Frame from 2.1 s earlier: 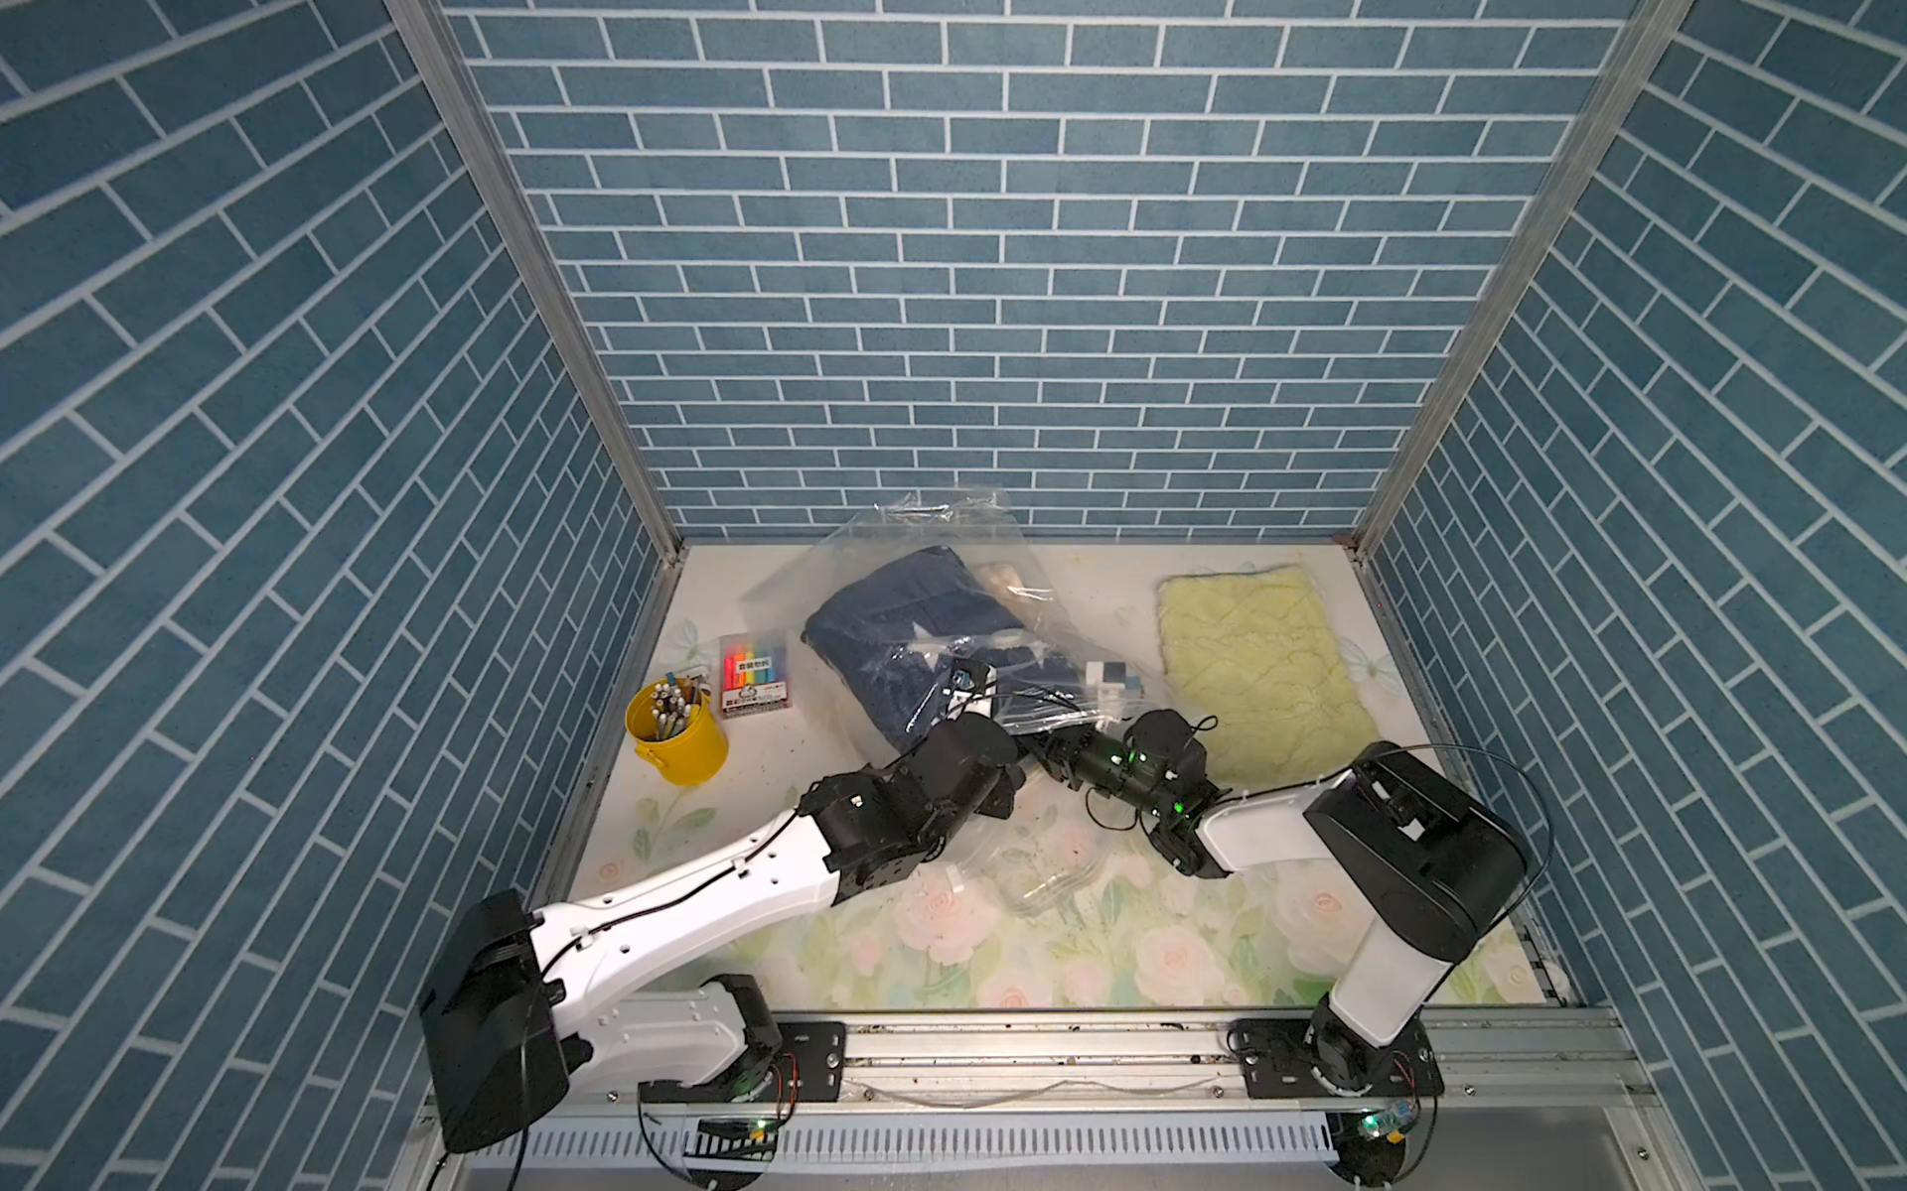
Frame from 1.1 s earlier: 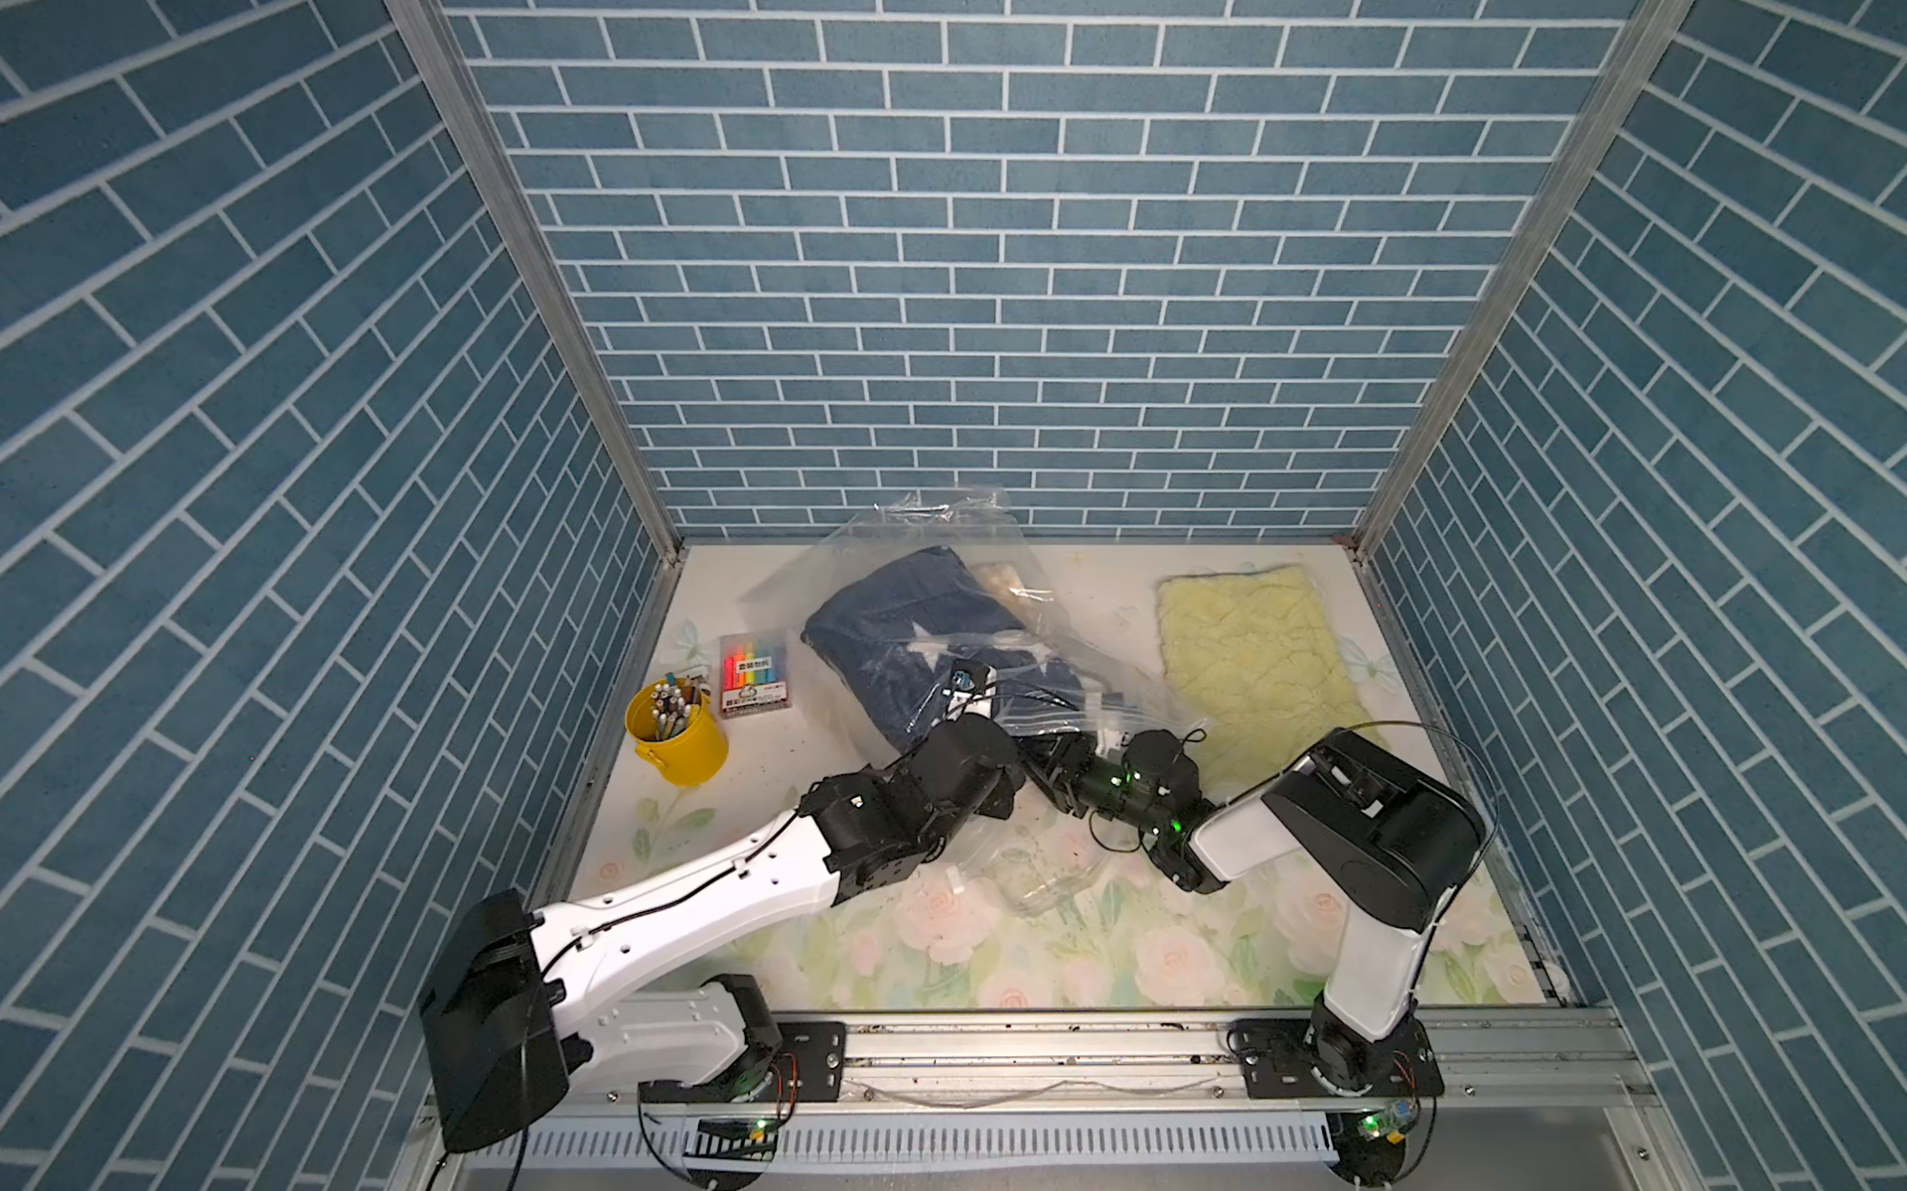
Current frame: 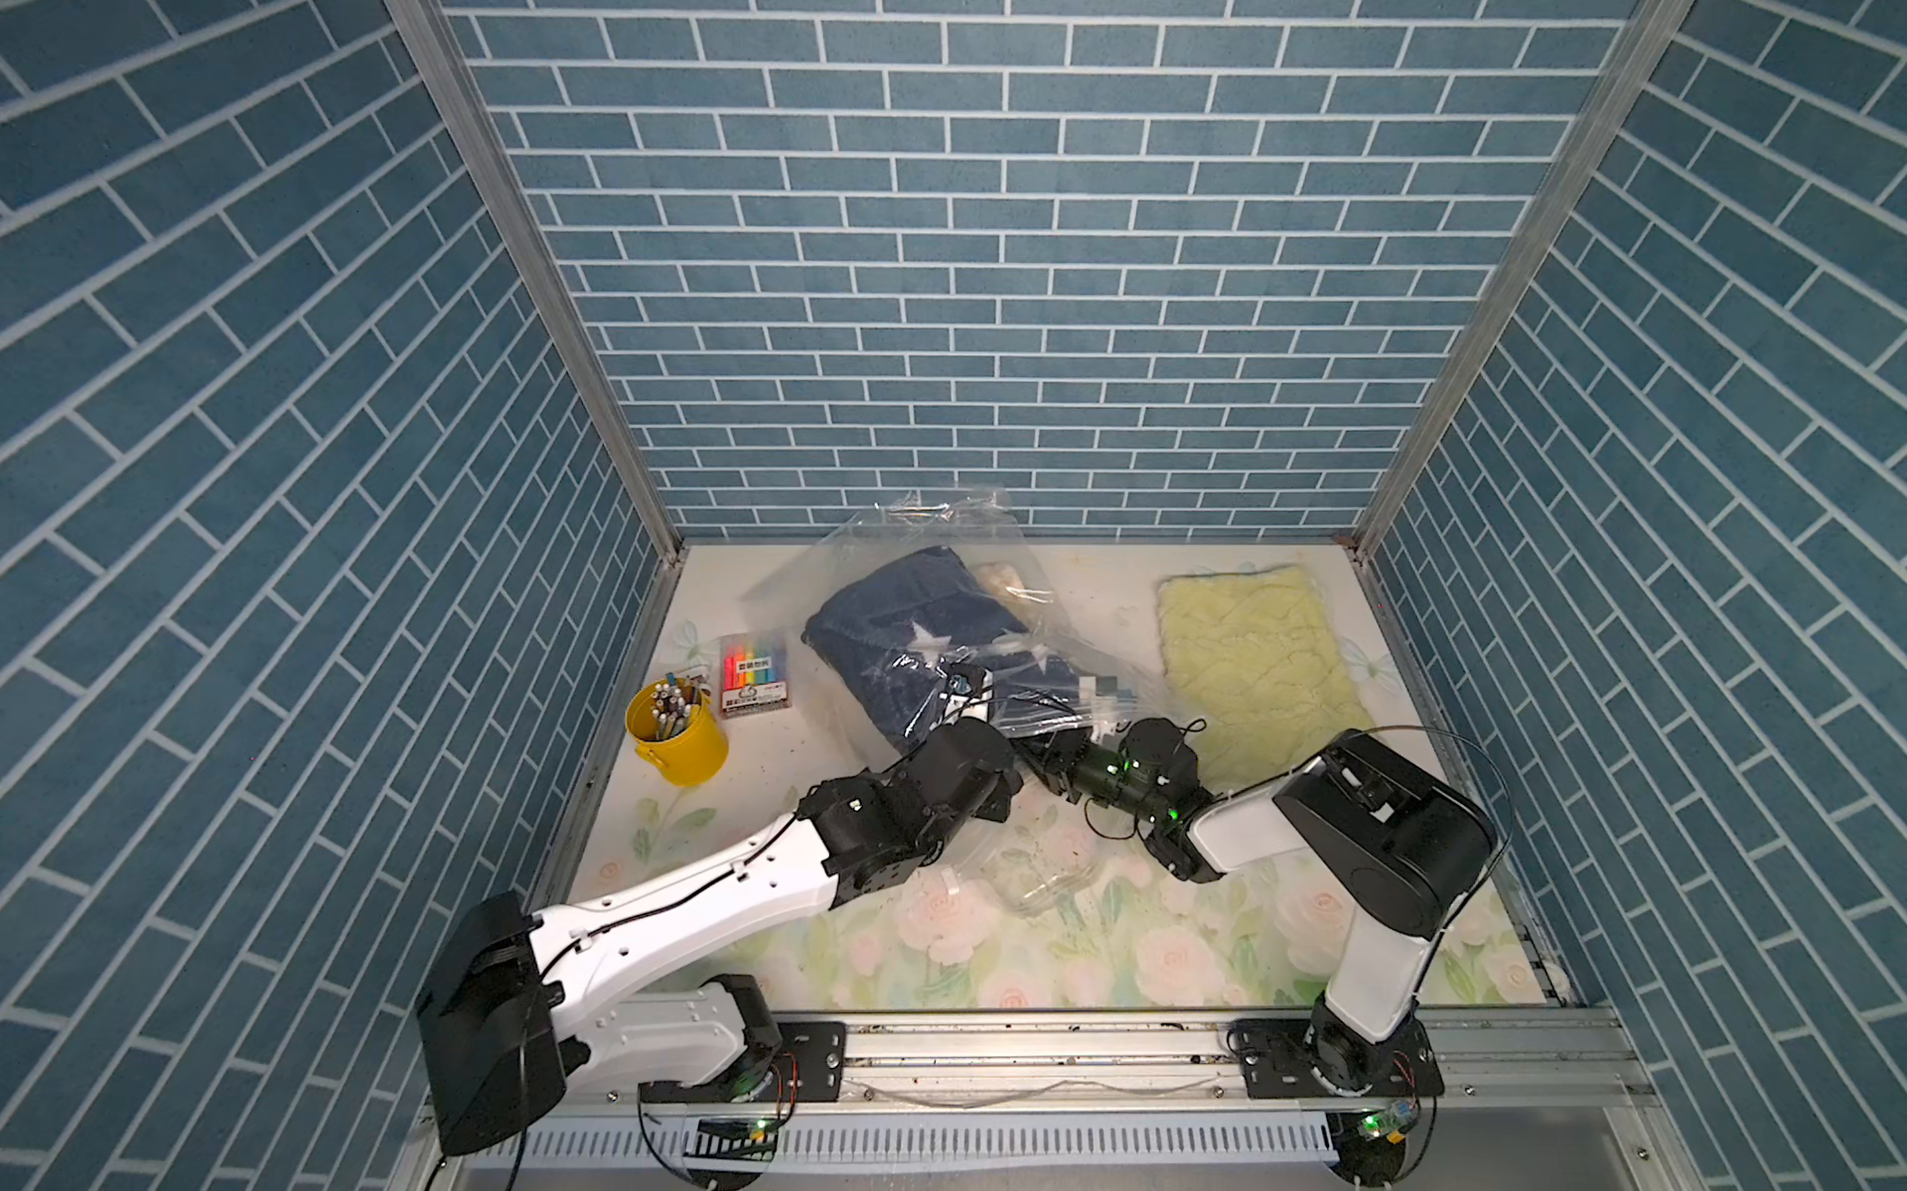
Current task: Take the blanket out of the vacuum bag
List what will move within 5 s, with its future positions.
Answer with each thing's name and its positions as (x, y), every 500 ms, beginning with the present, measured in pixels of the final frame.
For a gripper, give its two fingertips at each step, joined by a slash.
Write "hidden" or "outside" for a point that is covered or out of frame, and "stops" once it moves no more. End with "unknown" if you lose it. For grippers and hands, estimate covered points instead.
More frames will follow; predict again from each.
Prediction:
navy blanket with white stars: (930, 646) (930, 646) (930, 646) (930, 646) (930, 646) (930, 646) (930, 646) (930, 646) (930, 646) (942, 656) (993, 707)
right gripper: (1007, 732)/(998, 750) (1007, 732)/(998, 750) (1007, 731)/(998, 749) (1007, 729)/(998, 747) (1007, 729)/(998, 747) (1012, 714)/(1003, 732) (1013, 720)/(1004, 738) (1004, 722)/(996, 739) (990, 712)/(985, 726) (1007, 714)/(1004, 723) (1039, 747)/(1036, 756)

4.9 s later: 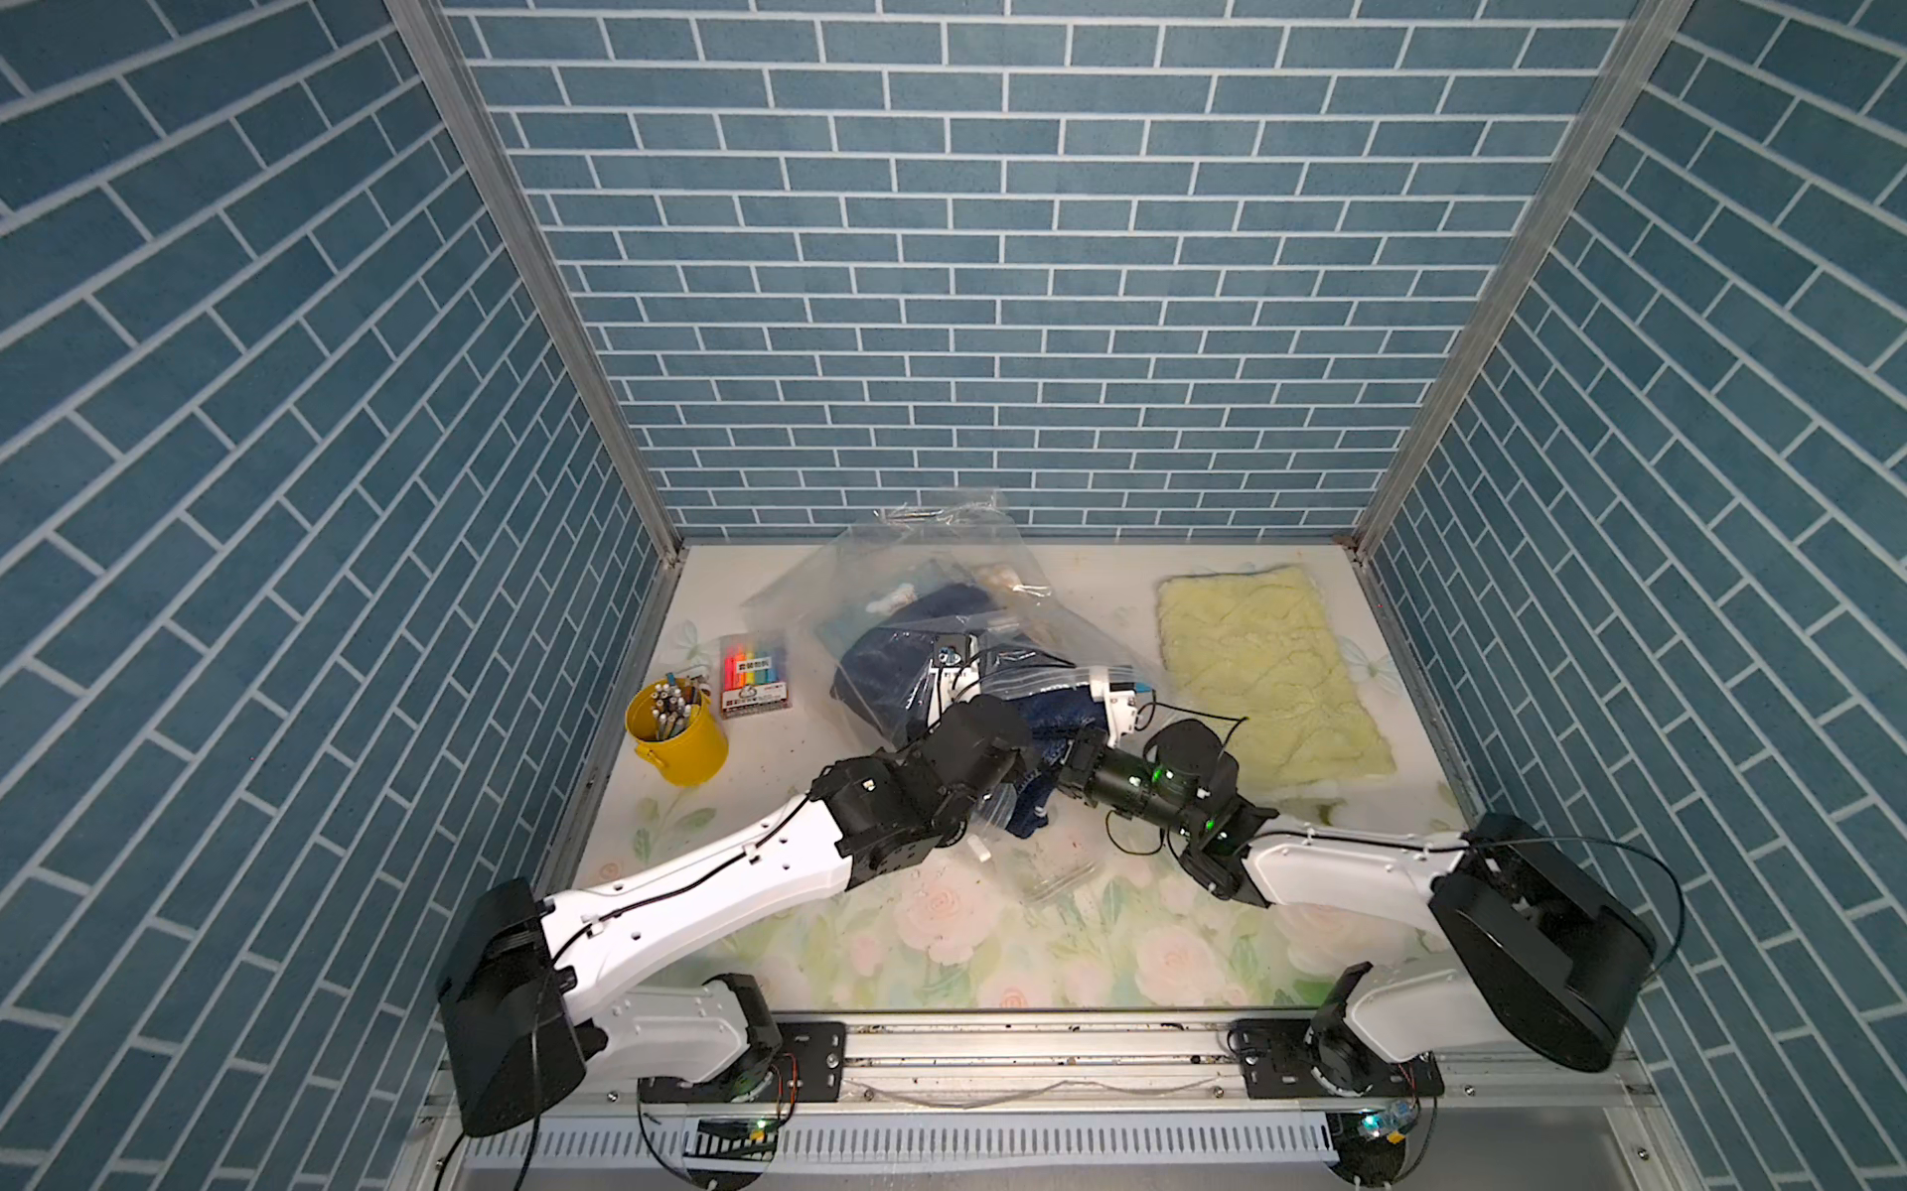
navy blanket with white stars: (977, 697) (1058, 747) (1155, 675) (1224, 562) (1278, 621) (1298, 561) (1263, 626) (1249, 661) (1254, 685) stops
left gripper: (998, 706)/(1010, 715) (1004, 709)/(1016, 718) (990, 715)/(1002, 724) (977, 729)/(989, 738) (962, 729)/(974, 738) (957, 726)/(968, 734) (952, 726)/(964, 734) (950, 727)/(962, 735) (945, 719)/(957, 728) stops
right gripper: (1031, 747)/(1028, 756) (1073, 744)/(1070, 753) (1171, 604)/(1165, 613) (1264, 449)/(1258, 458) (1310, 523)/(1305, 532) (1330, 520)/(1324, 529) (1310, 647)/(1304, 656) (1308, 670)/(1302, 679) (1316, 733)/(1310, 742) (1327, 749)/(1314, 766) (1238, 643)/(1228, 668)

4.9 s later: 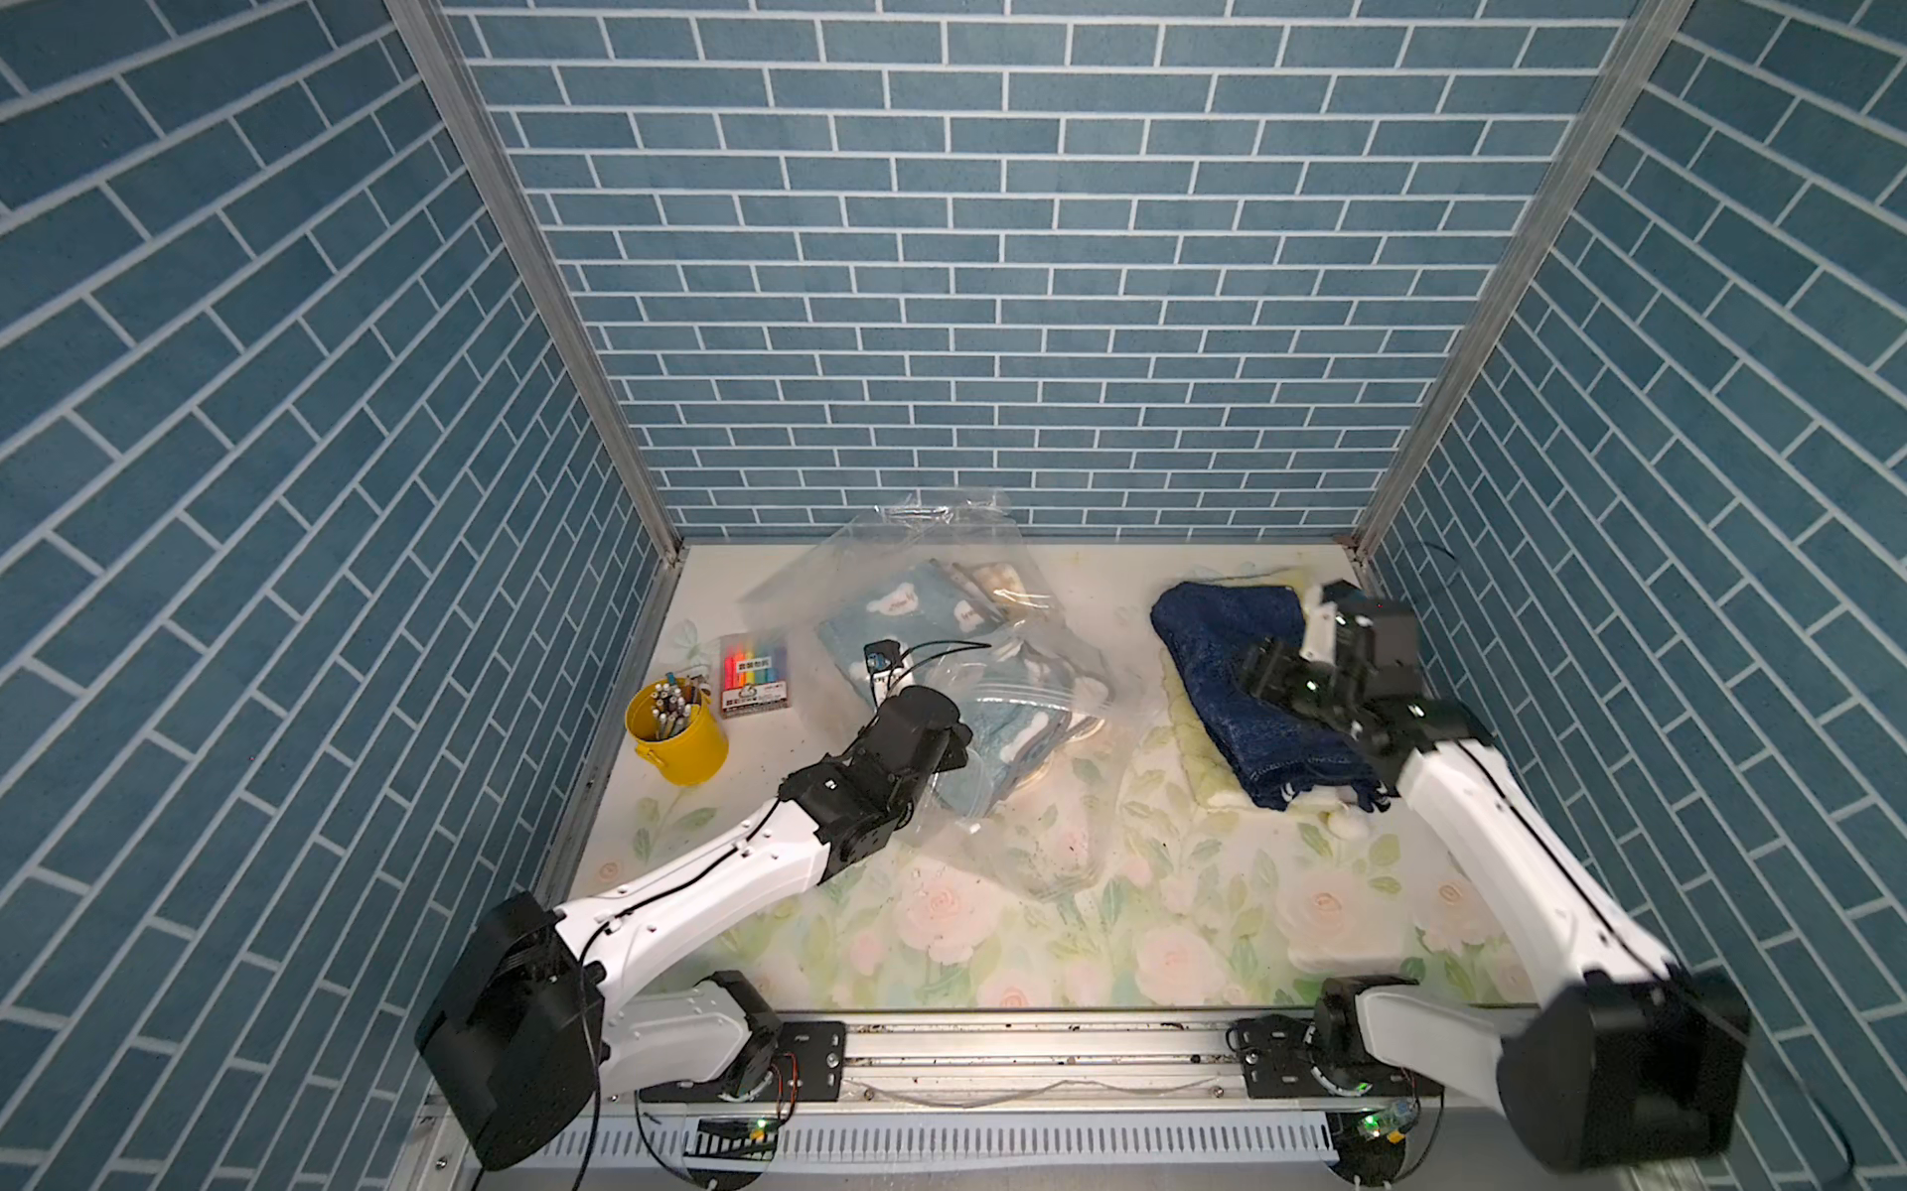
right gripper: (1251, 646)/(1236, 673) (1187, 633)/(1192, 648) (1171, 630)/(1181, 638) (1210, 603)/(1215, 613) (1224, 578)/(1227, 594) (1223, 639)/(1224, 657) (1225, 750)/(1222, 768) (1227, 745)/(1227, 761) (1237, 743)/(1237, 757) (1249, 741)/(1249, 753) (1244, 708)/(1244, 720)

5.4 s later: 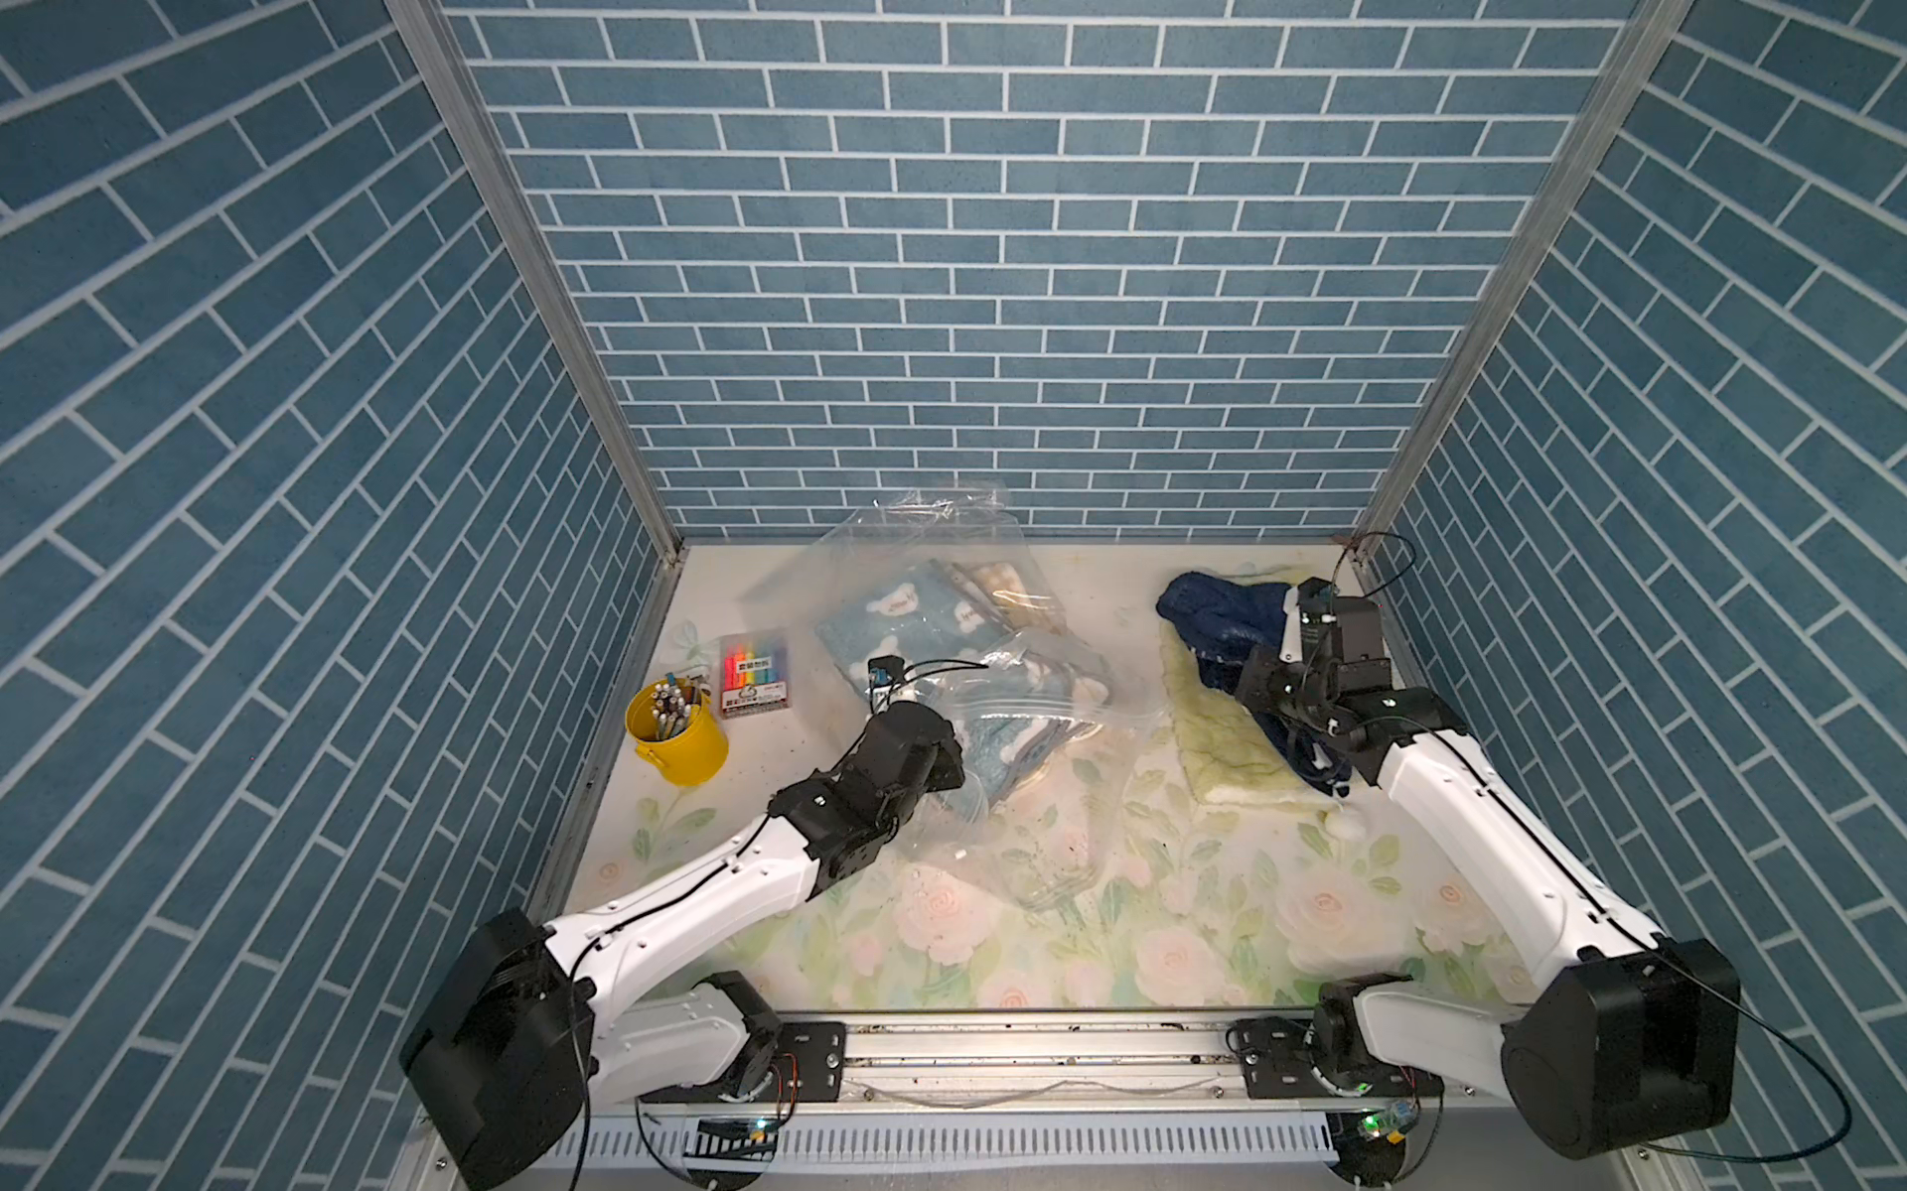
left gripper: (933, 721)/(945, 729) (933, 721)/(945, 729) (933, 721)/(945, 729) (938, 721)/(950, 729) (942, 721)/(953, 729) (947, 719)/(959, 728) (950, 718)/(962, 727) (954, 716)/(966, 725) (949, 711)/(960, 720) (940, 711)/(952, 720) (971, 732)/(983, 741)
right gripper: (1240, 682)/(1240, 694) (1216, 759)/(1216, 774) (1195, 610)/(1204, 625) (1199, 599)/(1206, 612) (1229, 590)/(1232, 606) (1281, 608)/(1283, 623) (1300, 615)/(1303, 627) (1307, 598)/(1311, 610) (1278, 585)/(1278, 605) (1207, 664)/(1204, 683) (1129, 807)/(1126, 816)

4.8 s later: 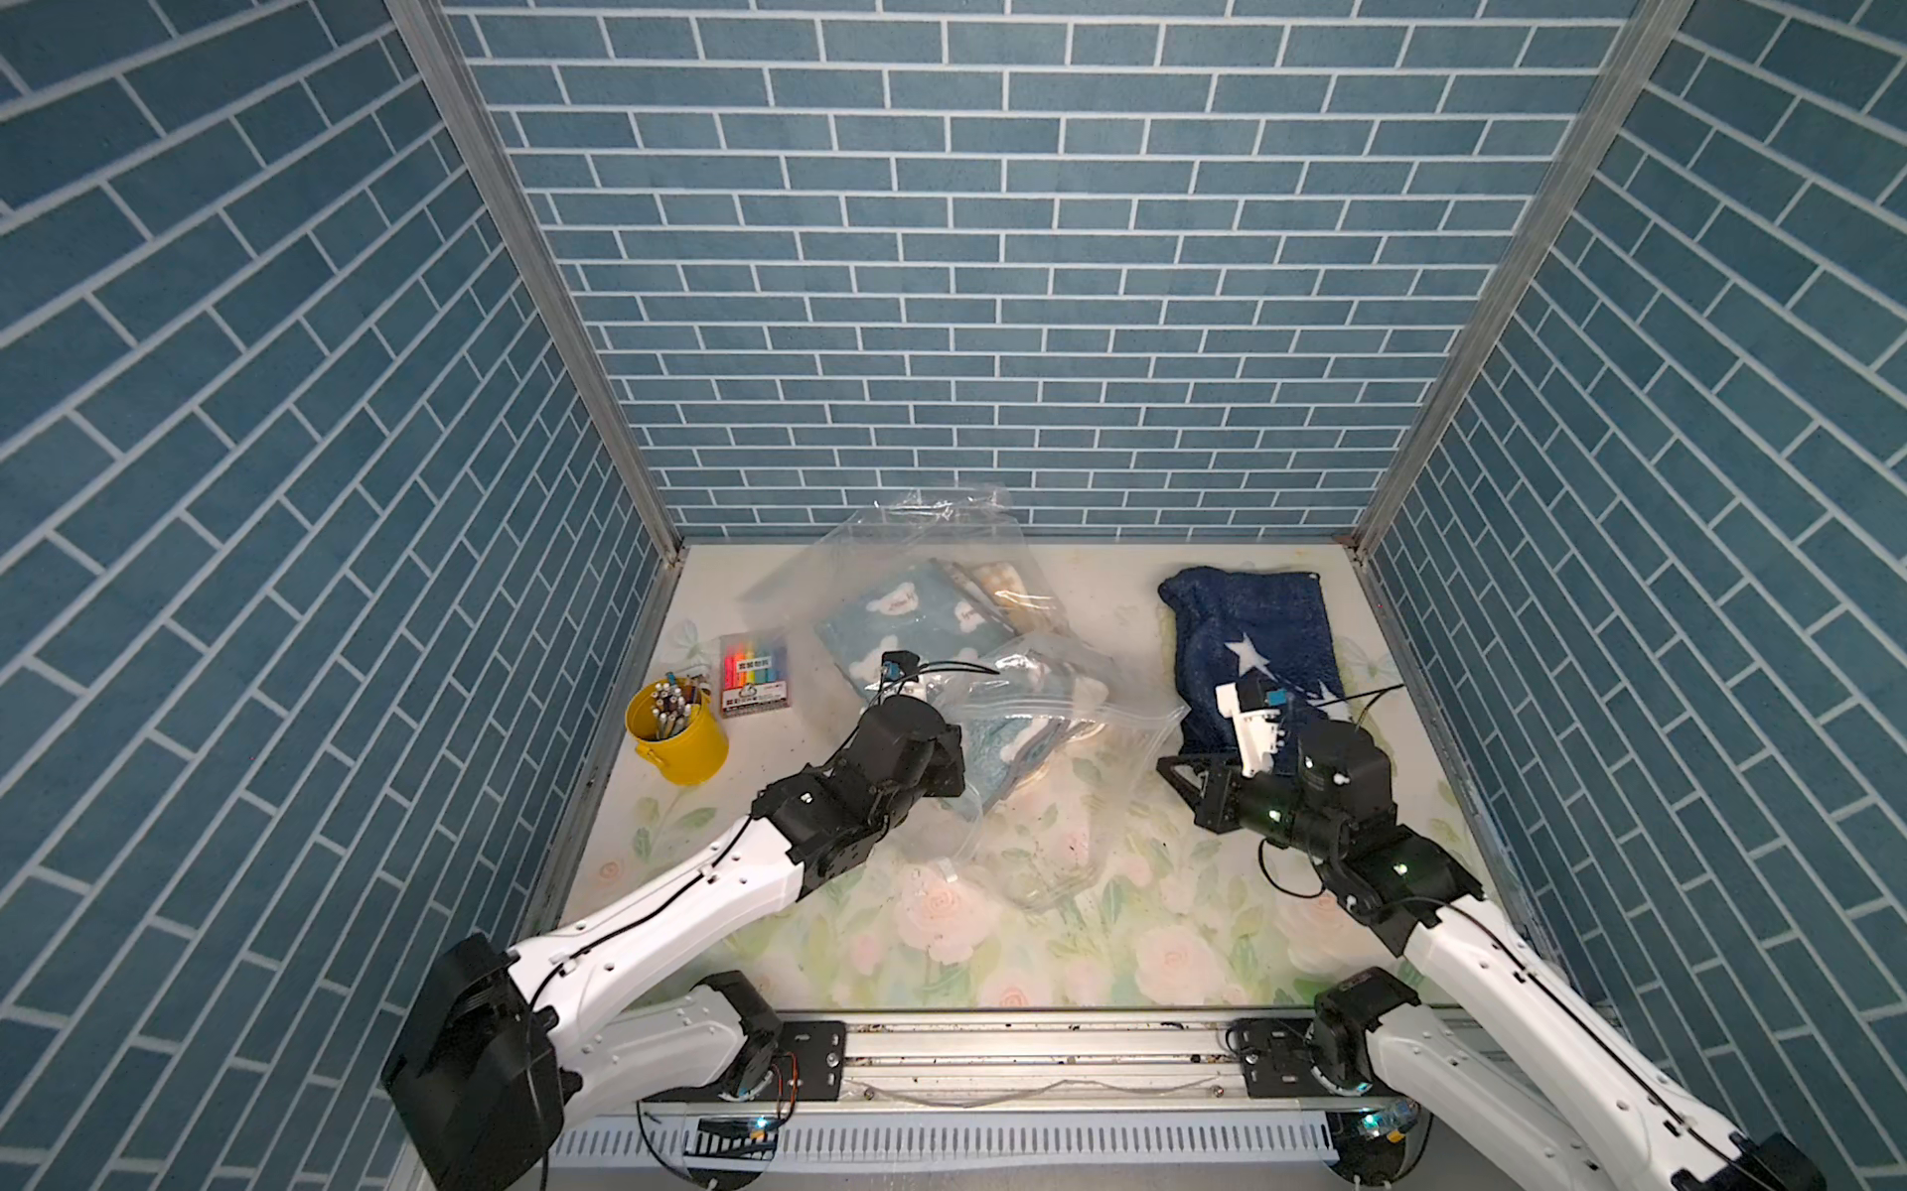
left gripper: (939, 715)/(950, 724) (986, 732)/(998, 741) (1005, 736)/(1016, 745) stops
right gripper: (1159, 759)/(1156, 768) (1083, 853)/(1082, 862) (1035, 817)/(1033, 828) (1021, 744)/(1018, 758) (1008, 733)/(1005, 750) (1003, 732)/(1000, 750) (1018, 751)/(1013, 769) (1023, 757)/(1016, 775) (1025, 759)/(1016, 777) (1024, 752)/(1015, 770) (1017, 739)/(1008, 760)

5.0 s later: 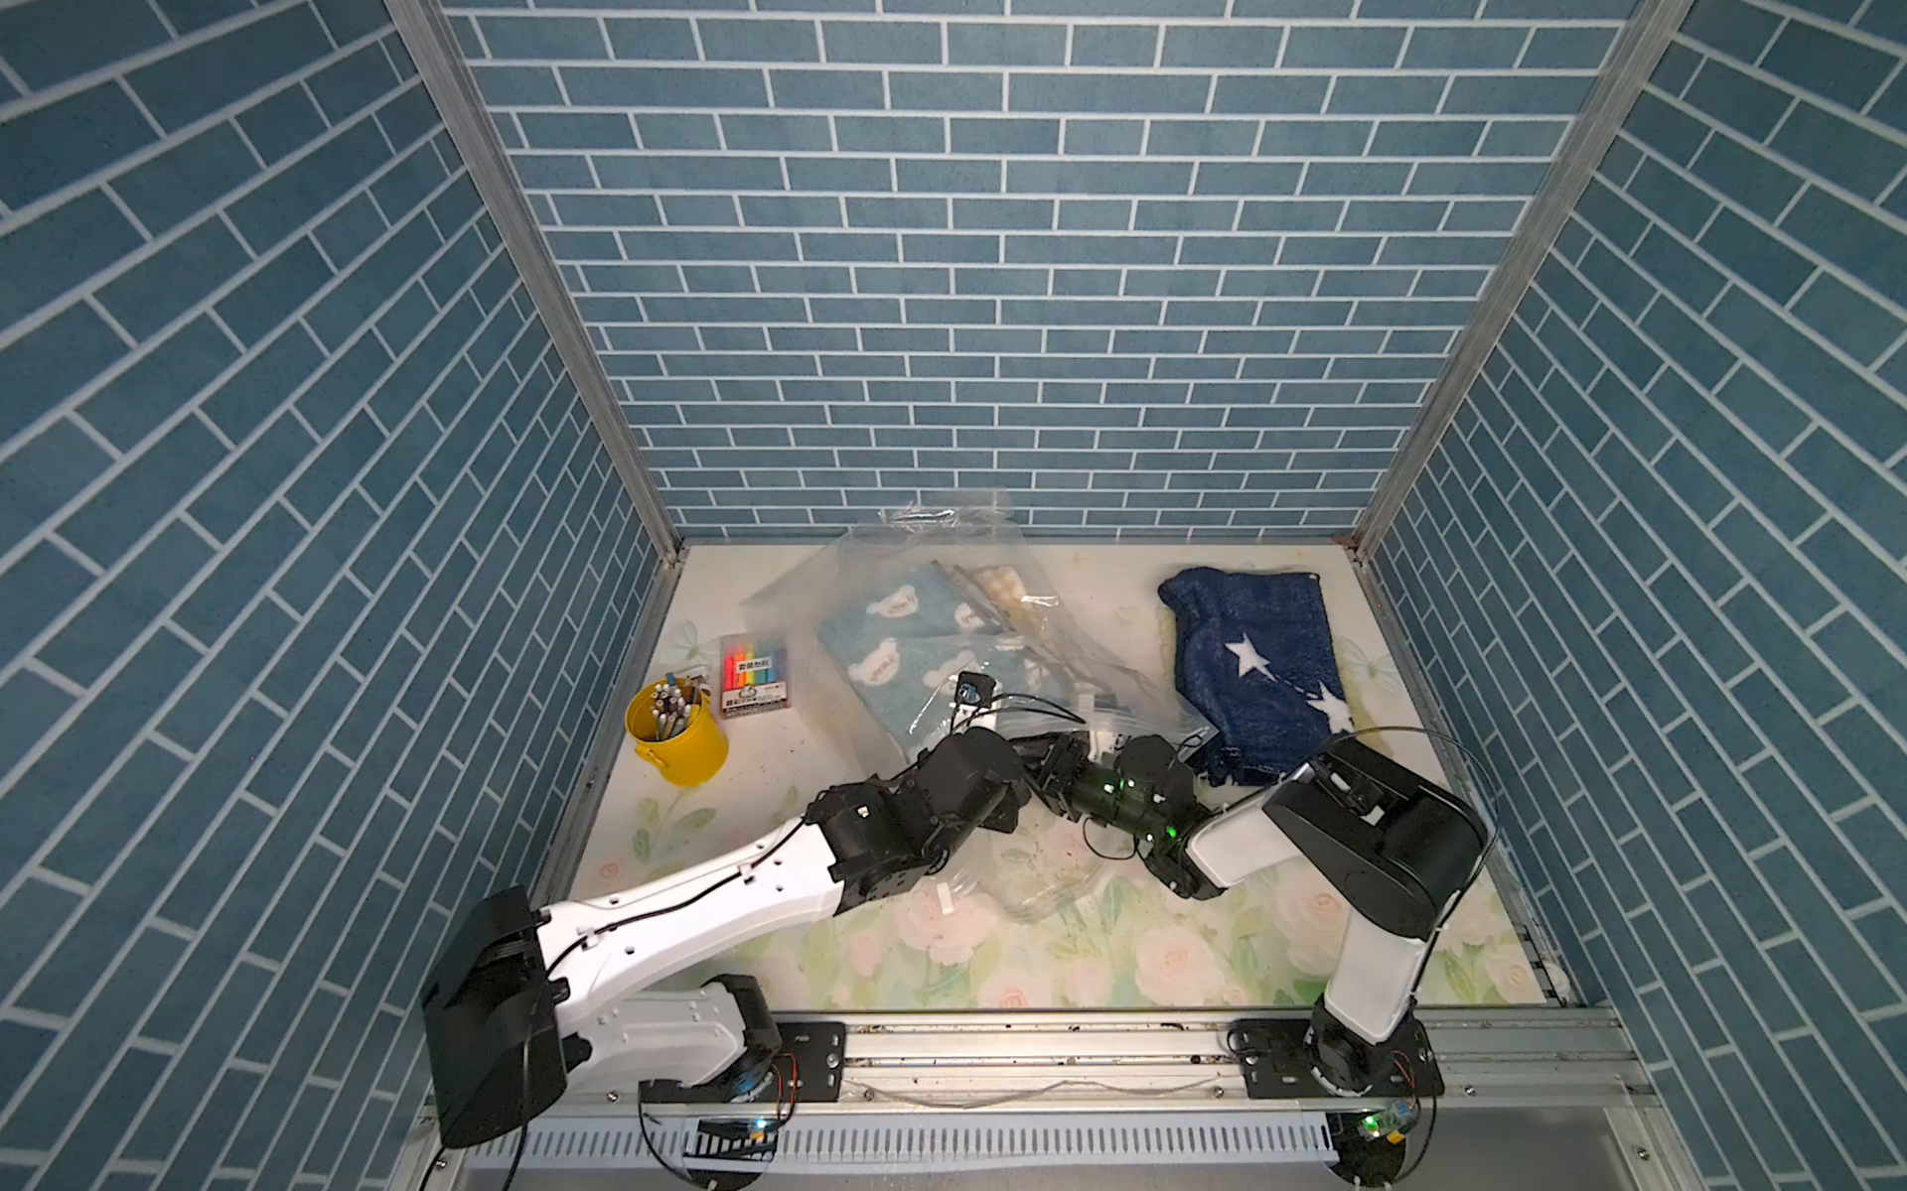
light blue patterned blanket: (942, 670) (942, 670) (942, 670) (942, 670) (942, 670) (942, 670) (945, 674) (972, 697) (1030, 740) (1092, 734) (1126, 688)
right gripper: (1016, 738)/(1007, 759) (1013, 734)/(1004, 755) (1010, 730)/(1001, 751) (1006, 728)/(997, 749) (1001, 738)/(992, 759) (1002, 736)/(995, 750) (1003, 729)/(1000, 738) (1020, 727)/(1017, 736) (1054, 732)/(1050, 741) (1108, 684)/(1102, 693) (1144, 610)/(1138, 619)

